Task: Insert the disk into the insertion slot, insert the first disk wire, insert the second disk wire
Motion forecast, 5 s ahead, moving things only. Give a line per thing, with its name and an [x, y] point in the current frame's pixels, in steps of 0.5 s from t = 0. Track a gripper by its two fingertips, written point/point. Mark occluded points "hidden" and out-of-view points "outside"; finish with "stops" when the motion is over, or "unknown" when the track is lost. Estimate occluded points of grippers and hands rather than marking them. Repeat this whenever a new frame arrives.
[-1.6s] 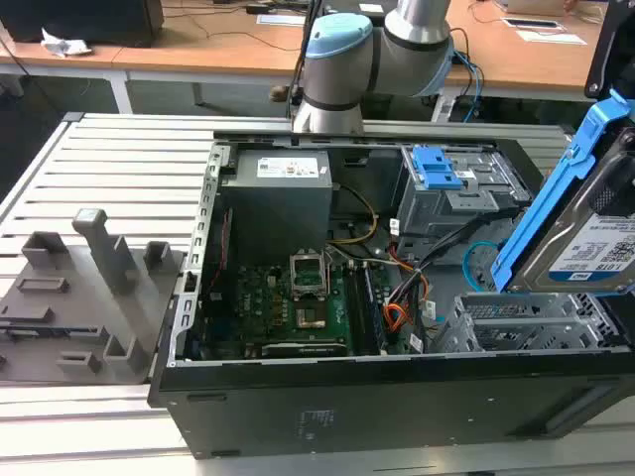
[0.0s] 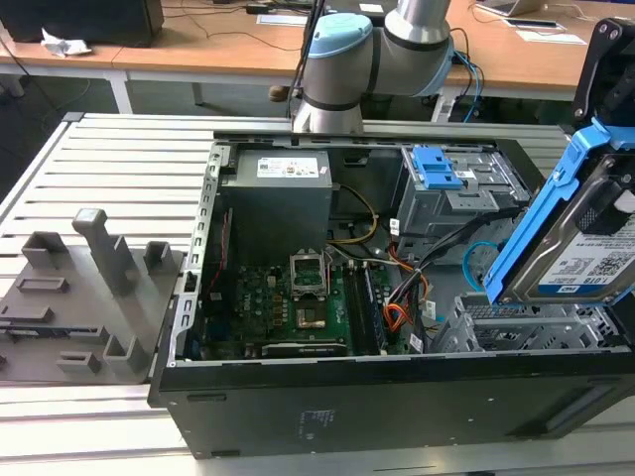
hard disk in blue caddy: [595, 221] [593, 224] [591, 226] [588, 229] [582, 232] [577, 234] [571, 237] [565, 239] [561, 243] [557, 247] [552, 251]
gripper: [573, 199]/[594, 226] [571, 202]/[591, 229] [568, 205]/[589, 233] [566, 209]/[585, 236] [561, 215]/[581, 242] [558, 215]/[576, 242] [551, 211]/[568, 236] [546, 218]/[562, 242] [543, 222]/[559, 247] [540, 225]/[555, 249] [535, 228]/[550, 252]

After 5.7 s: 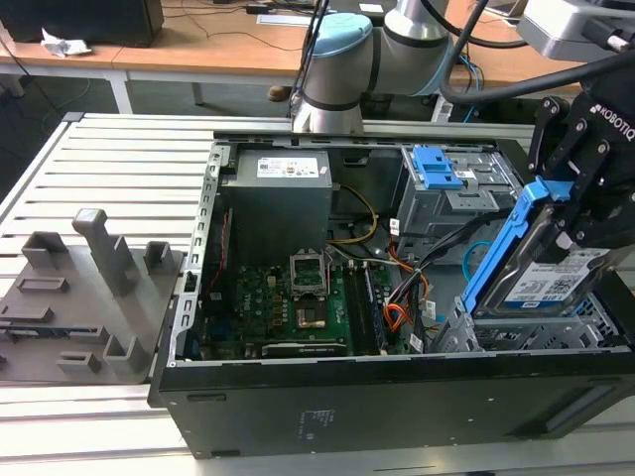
hard disk in blue caddy: [547, 255] [545, 257] [543, 259] [541, 262] [532, 278] [522, 294] [513, 310] [504, 326] stops
gripper: [531, 233]/[545, 256] [528, 236]/[542, 260] [527, 238]/[541, 262] [525, 242]/[538, 265] [522, 246]/[535, 270] [522, 246]/[535, 270] [520, 243]/[537, 273] [520, 243]/[537, 273] [520, 244]/[537, 272] [528, 258]/[528, 259] [528, 258]/[528, 258]

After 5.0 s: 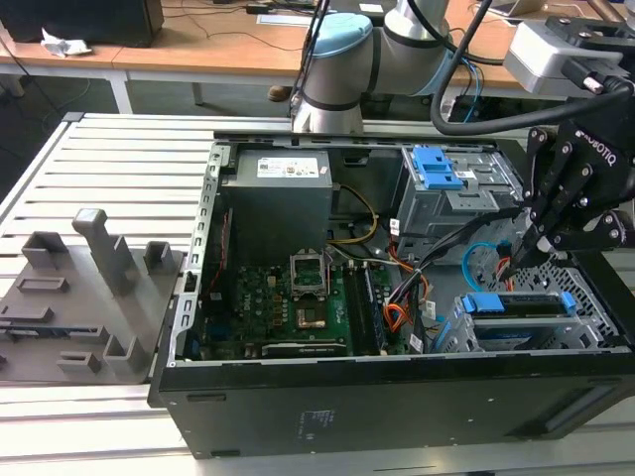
gripper: [528, 258]/[528, 258] [523, 266]/[523, 266] [526, 277]/[526, 277] [524, 284]/[524, 284] [524, 284]/[524, 285] [524, 284]/[524, 285] [522, 282]/[525, 288] [519, 275]/[529, 293] [514, 254]/[523, 270] [510, 243]/[518, 259] [511, 243]/[520, 258]

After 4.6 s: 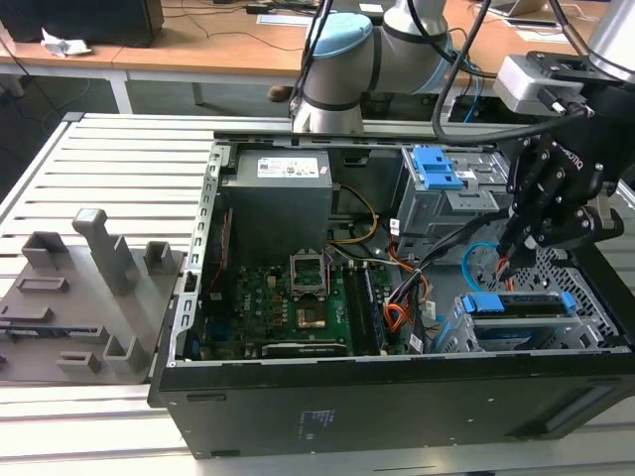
red and orange power cable: [504, 272] [504, 272] [504, 273] [504, 274] [504, 274] [505, 275] [507, 278] [508, 281] [509, 282] stops
gripper: [510, 242]/[518, 257] [512, 244]/[520, 259] [515, 247]/[523, 262] [516, 249]/[524, 264] [518, 254]/[521, 258] [521, 258]/[523, 262] [529, 272]/[531, 277] [533, 280]/[536, 285] [532, 280]/[535, 285] [533, 285]/[536, 290] [533, 287]/[536, 292]

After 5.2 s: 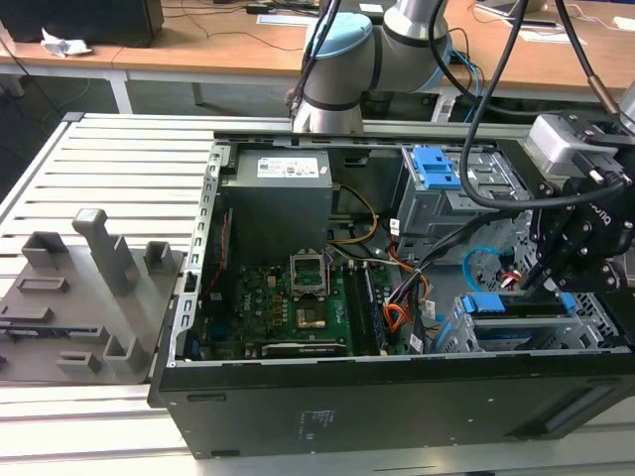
gripper: [534, 288]/[537, 293] [533, 290]/[535, 295] [532, 291]/[535, 296] [533, 285]/[539, 296] [551, 255]/[557, 264] [563, 245]/[563, 245] [550, 245]/[550, 245] [540, 245]/[540, 246] stops

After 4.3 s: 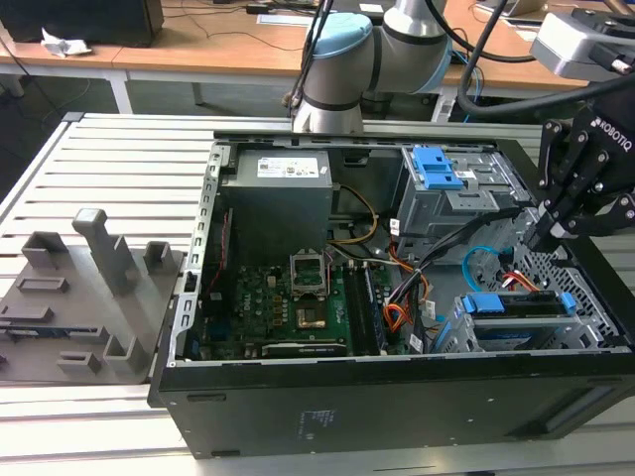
gripper: [540, 245]/[540, 246] [539, 245]/[540, 246] [537, 243]/[541, 249] [534, 238]/[546, 255] [535, 240]/[551, 256] [521, 238]/[535, 254] [507, 238]/[521, 253] [497, 242]/[510, 257] [495, 250]/[508, 264] [499, 255]/[503, 260] [504, 265]/[508, 269]

